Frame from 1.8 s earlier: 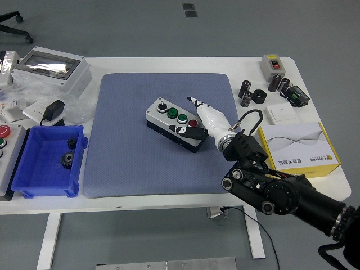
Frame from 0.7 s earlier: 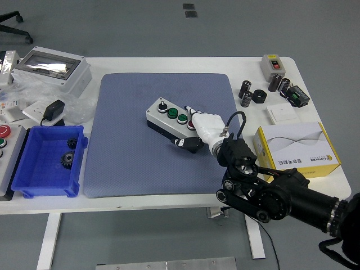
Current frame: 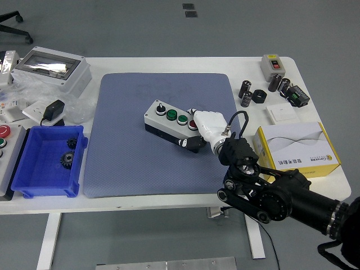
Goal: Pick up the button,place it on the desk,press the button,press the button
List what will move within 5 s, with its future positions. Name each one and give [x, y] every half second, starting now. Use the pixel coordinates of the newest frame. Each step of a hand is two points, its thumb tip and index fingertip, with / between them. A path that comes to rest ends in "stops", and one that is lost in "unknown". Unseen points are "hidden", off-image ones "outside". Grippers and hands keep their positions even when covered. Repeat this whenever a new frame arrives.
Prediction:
grey push-button control box: [174, 125] [173, 126] [165, 118] [151, 132] [156, 145] [159, 149] [164, 150] [165, 153] [164, 153] [165, 150] [166, 148]
white and black robot hand: [175, 141]/[188, 111] [175, 142]/[186, 111] [166, 136]/[179, 105] [157, 149]/[158, 114] [163, 160]/[160, 126] [167, 163]/[164, 130] [173, 164]/[166, 131] [174, 167]/[166, 135] [172, 167]/[166, 133] [174, 165]/[166, 130] [177, 163]/[168, 128]

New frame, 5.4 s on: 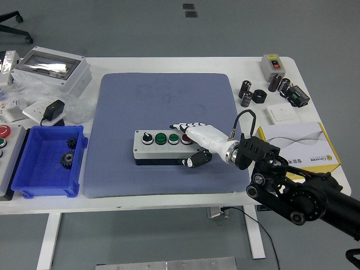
white and black robot hand: [178, 161]/[170, 127] [186, 151]/[178, 115] [222, 137]/[215, 99] [206, 158]/[191, 137] [196, 149]/[183, 135] [199, 149]/[187, 128] [199, 113]/[188, 87] [247, 83]/[255, 34] [229, 104]/[242, 69] [222, 109]/[246, 68] [224, 101]/[248, 61]

